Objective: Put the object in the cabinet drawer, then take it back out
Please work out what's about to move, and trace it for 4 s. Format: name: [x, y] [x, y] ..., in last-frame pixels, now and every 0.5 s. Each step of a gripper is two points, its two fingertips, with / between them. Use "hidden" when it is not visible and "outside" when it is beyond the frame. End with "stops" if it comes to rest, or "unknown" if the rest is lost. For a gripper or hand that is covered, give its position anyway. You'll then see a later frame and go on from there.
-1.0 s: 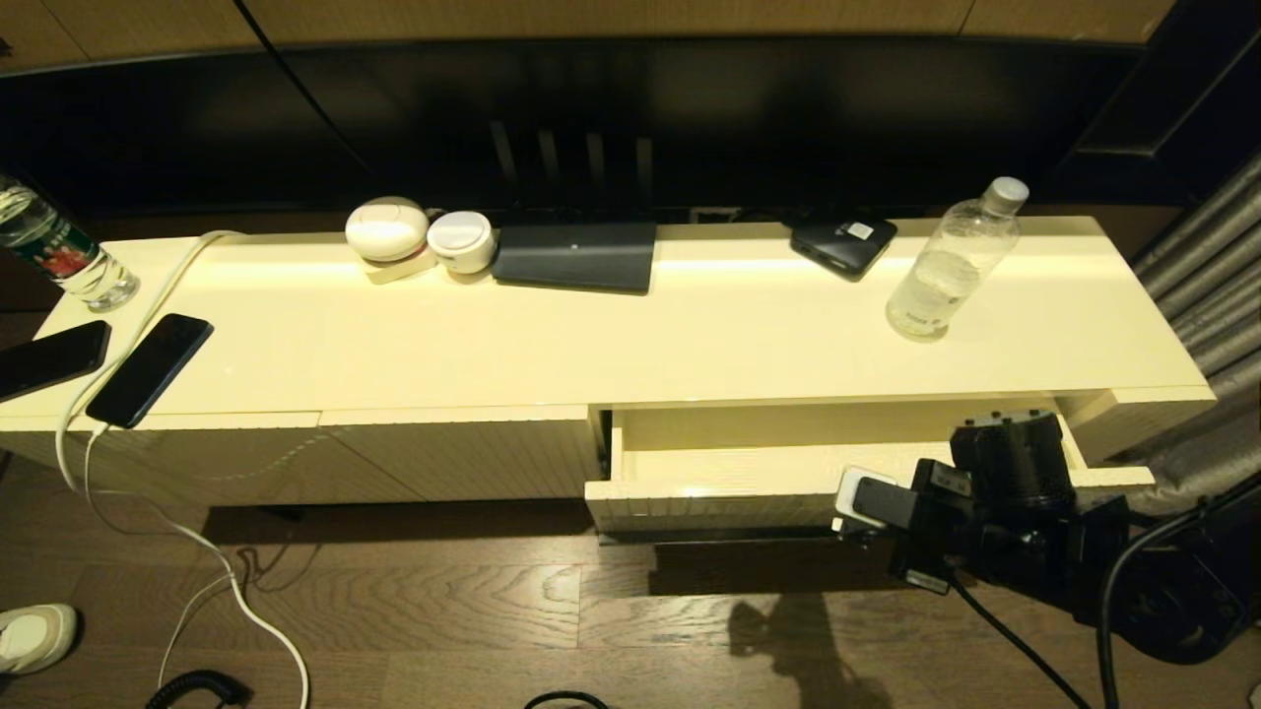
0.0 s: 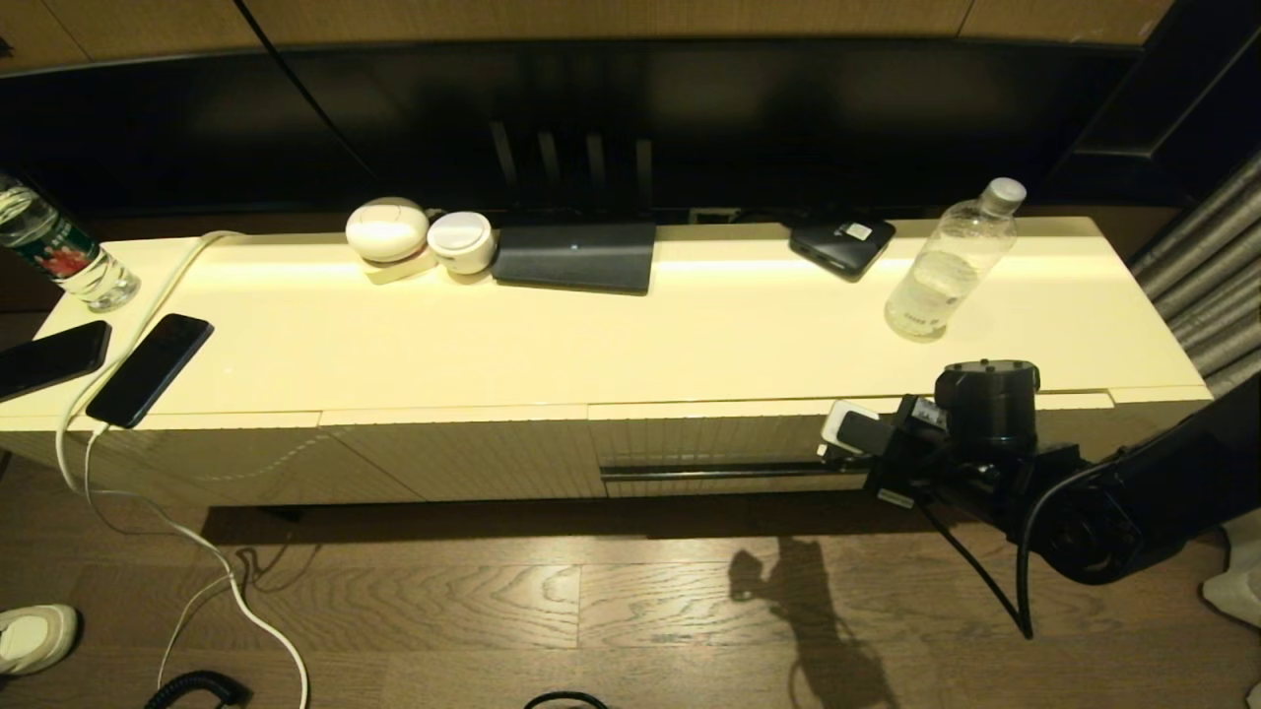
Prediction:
robot's right gripper: [866, 430]/[867, 428] [868, 433]/[869, 431] [900, 455]/[900, 453] [1064, 394]/[1066, 392] outside outside outside outside outside

